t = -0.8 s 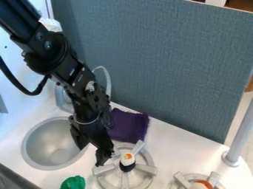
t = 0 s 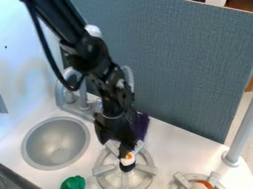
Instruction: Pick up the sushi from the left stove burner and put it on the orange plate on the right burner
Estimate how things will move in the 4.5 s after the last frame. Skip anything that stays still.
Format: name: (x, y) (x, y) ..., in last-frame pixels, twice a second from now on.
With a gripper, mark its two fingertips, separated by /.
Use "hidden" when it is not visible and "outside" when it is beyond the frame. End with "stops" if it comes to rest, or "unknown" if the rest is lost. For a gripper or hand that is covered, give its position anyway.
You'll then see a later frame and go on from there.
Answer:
sushi roll: (127, 162) (127, 162) (125, 161) (123, 163) (130, 170) (139, 188) hidden hidden hidden hidden
black robot gripper: (103, 144)/(121, 158) (113, 153)/(131, 165) (116, 156)/(132, 167) (116, 159)/(130, 169) (124, 167)/(138, 178) outside outside (136, 184)/(155, 188) outside outside

